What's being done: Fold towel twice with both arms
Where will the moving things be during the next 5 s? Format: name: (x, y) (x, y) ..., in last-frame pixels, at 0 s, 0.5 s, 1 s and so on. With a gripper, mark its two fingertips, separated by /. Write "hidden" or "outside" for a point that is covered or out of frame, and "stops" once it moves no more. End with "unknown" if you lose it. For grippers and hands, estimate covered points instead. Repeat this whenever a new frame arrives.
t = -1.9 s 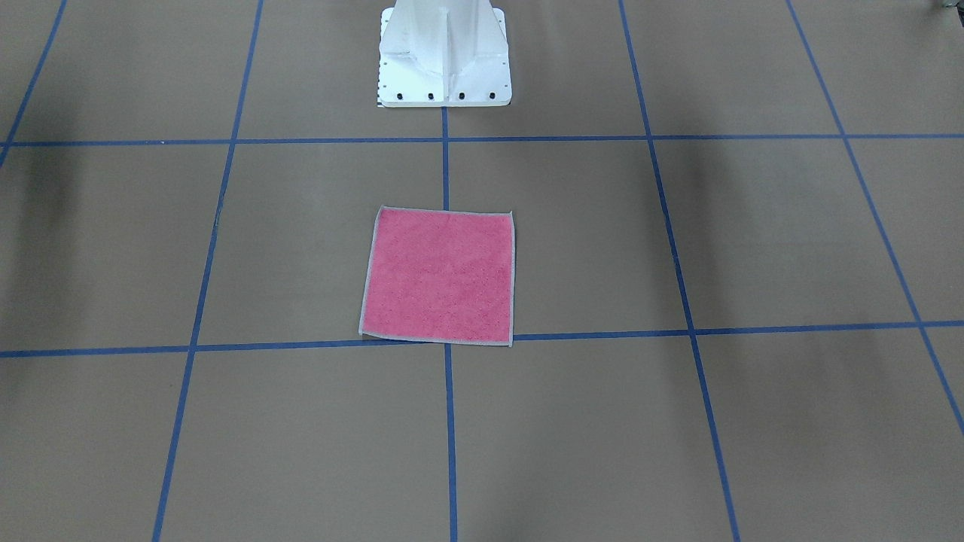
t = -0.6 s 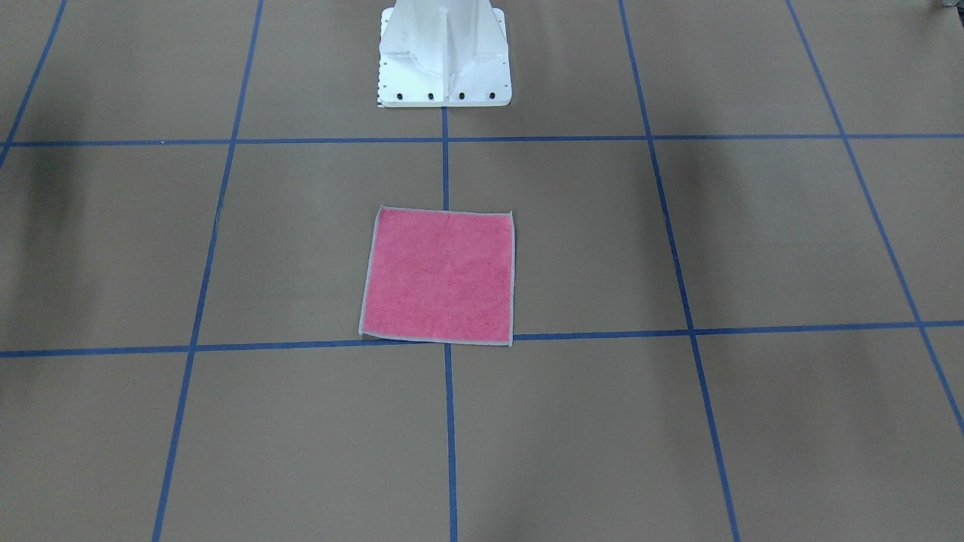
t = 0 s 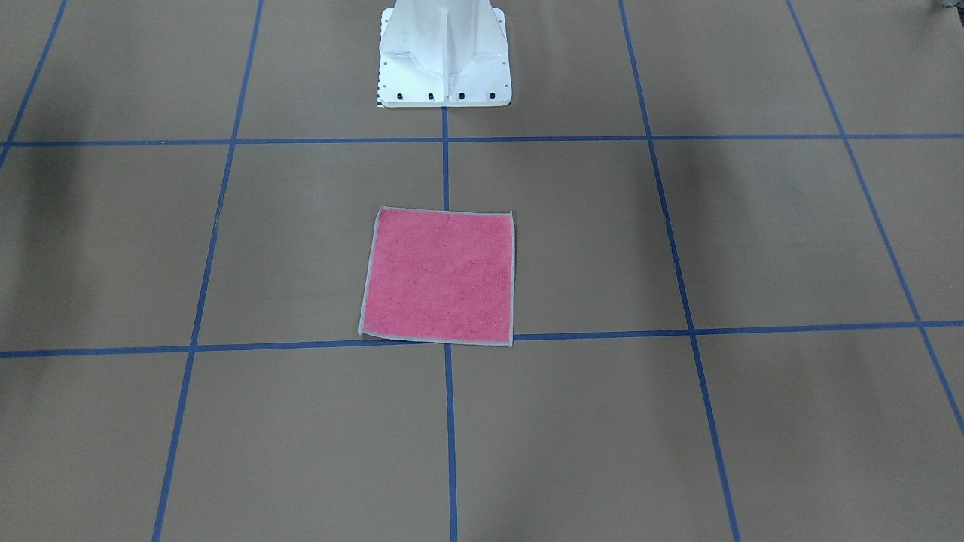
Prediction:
robot's left gripper: outside (949, 217)/(903, 218) (840, 209)/(797, 214) (718, 212)/(674, 220) (658, 208)/(612, 217) (634, 205)/(588, 215) stops
robot's right gripper: outside outside (25, 242)/outside (130, 241)/(77, 237) (288, 227)/(241, 213) (374, 200)/(334, 181) (393, 200)/(363, 180) (397, 211)/(370, 191) (395, 214)/(374, 198) (389, 214)/(375, 204) (379, 211)/(379, 211)

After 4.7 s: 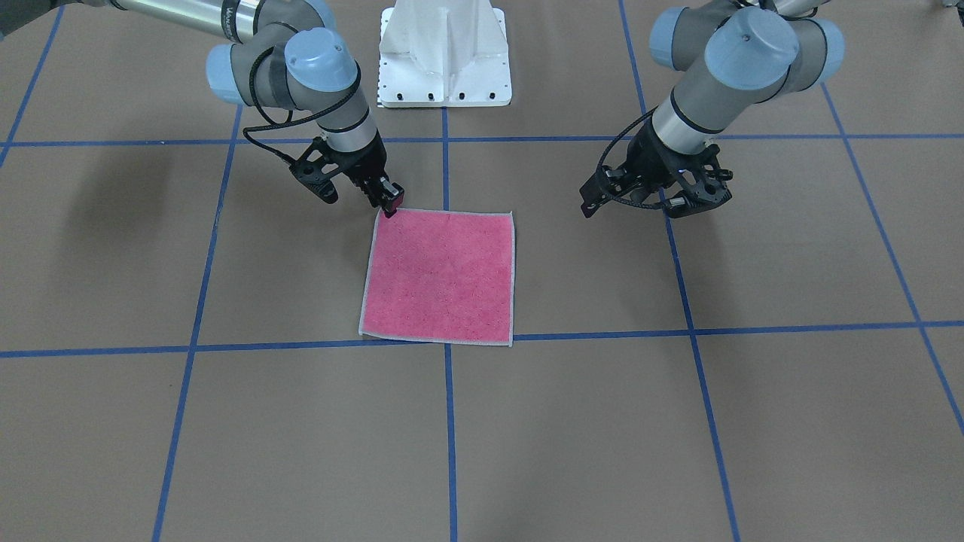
pink and grey towel: (440, 275) (437, 273) (435, 271) (434, 270) (433, 270) (432, 269) (432, 269) (433, 263) (433, 252) stops
robot's left gripper: (631, 204)/(586, 214) (627, 204)/(583, 216) (569, 190)/(526, 203) (525, 201)/(487, 212) (516, 207)/(483, 217) (508, 206)/(485, 213) (497, 210)/(494, 210) (491, 203)/(491, 203) (484, 184)/(484, 184) (490, 171)/(490, 171) (493, 183)/(493, 183)
robot's right gripper: (382, 211)/(380, 209) (378, 210)/(378, 210) (369, 205)/(369, 205) (367, 205)/(367, 205) (367, 205)/(367, 204) (367, 204)/(367, 204) (367, 205)/(367, 204) (368, 203)/(368, 203) (365, 192)/(365, 192) (366, 182)/(366, 182) (359, 206)/(359, 206)

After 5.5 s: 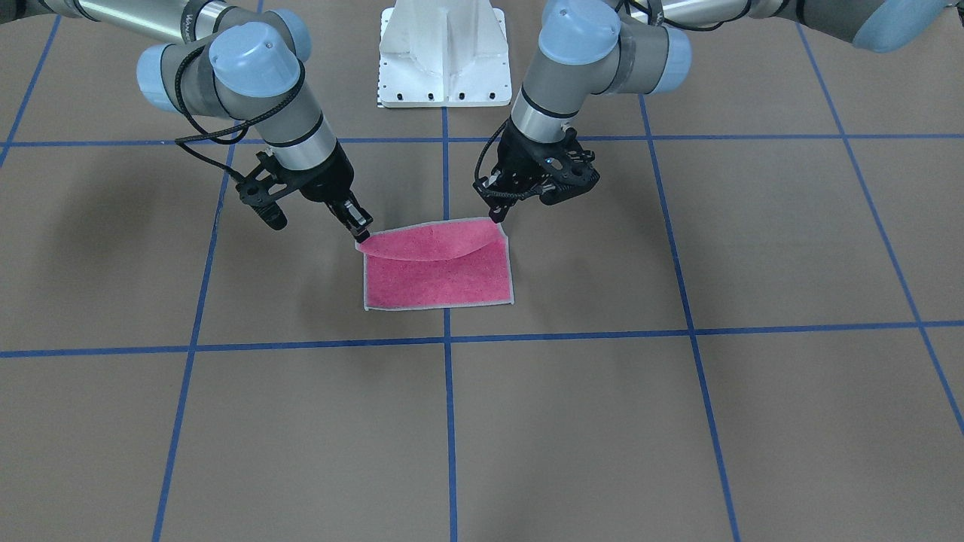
pink and grey towel: (437, 260) (438, 266) (439, 272) (440, 278) stops
robot's left gripper: (494, 222)/(494, 222) (501, 250)/(501, 250) (505, 273)/(505, 273) (507, 283)/(507, 283) (519, 278)/(498, 289) (532, 274)/(491, 294) stops
robot's right gripper: (362, 239)/(362, 239) (368, 251)/(368, 251) (376, 268)/(376, 268) (375, 290)/(375, 289) (379, 306)/(368, 291) (388, 308)/(362, 273) (385, 278)/(360, 245) (387, 272)/(362, 243) (385, 272)/(363, 247) (378, 271)/(362, 253) (373, 270)/(366, 260)

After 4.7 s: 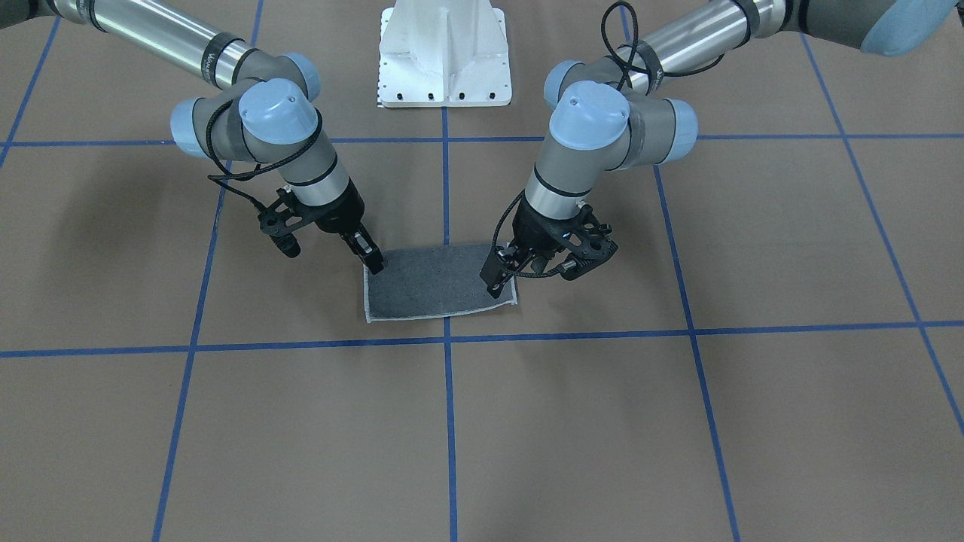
pink and grey towel: (440, 282) (432, 279) (427, 269) (429, 243) (431, 220) stops
robot's left gripper: (533, 275)/(493, 296) (533, 274)/(492, 294) (532, 273)/(491, 294) (530, 270)/(489, 290) (528, 267)/(487, 287) (527, 263)/(486, 282) (519, 256)/(483, 269) (509, 251)/(483, 257) (506, 254)/(485, 258) (496, 258)/(489, 259) (488, 260)/(488, 260)
robot's right gripper: (376, 271)/(363, 256) (370, 266)/(369, 265) (358, 241)/(357, 240) (386, 188)/(386, 187) (416, 156)/(415, 154) (419, 168)/(403, 147) (404, 192)/(380, 163) (396, 204)/(371, 176) stops

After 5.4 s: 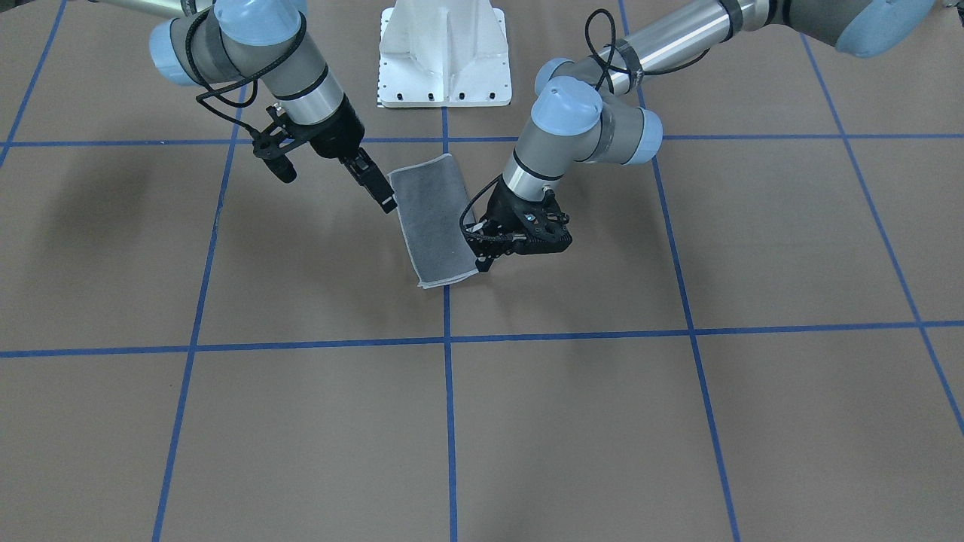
pink and grey towel: (435, 220) (435, 239) (434, 257) stops
robot's left gripper: (478, 272)/(478, 272) (456, 306)/(455, 306) (463, 309)/(441, 310) (516, 252)/(477, 256) (495, 218)/(470, 221) (488, 200)/(455, 204) (474, 202)/(457, 204) (476, 201)/(459, 203) (476, 200)/(459, 202) stops
robot's right gripper: (390, 211)/(364, 182) (372, 221)/(346, 192) (366, 226)/(340, 196) (348, 240)/(321, 211) (321, 252)/(295, 221) stops

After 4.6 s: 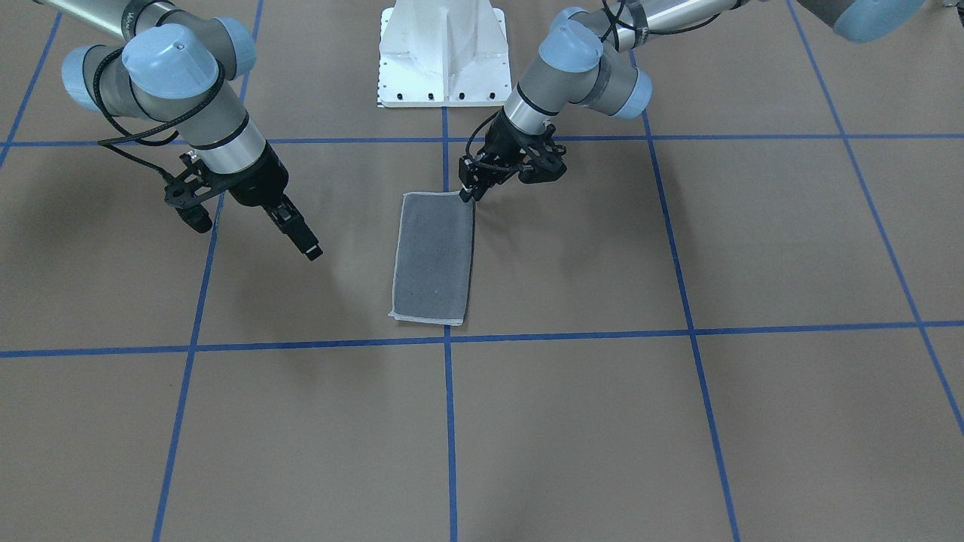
pink and grey towel: (434, 257) (434, 257) (434, 256) (435, 258) (435, 267) (434, 288) (434, 306) stops
robot's left gripper: (471, 200)/(460, 201) (466, 200)/(465, 200) (459, 188)/(459, 188) (448, 197)/(448, 197) (435, 249)/(435, 249) (432, 302)/(432, 302) (436, 326)/(436, 326) (440, 329)/(413, 342) (467, 313)/(425, 334) (504, 299)/(466, 318) (489, 297)/(452, 314)
robot's right gripper: (316, 257)/(290, 225) (316, 257)/(290, 225) (312, 256)/(286, 223) (299, 259)/(273, 225) (280, 263)/(253, 230) (277, 265)/(250, 232) (274, 270)/(246, 237) (276, 270)/(248, 237) (297, 279)/(269, 245) (344, 294)/(317, 259) (377, 317)/(353, 282)

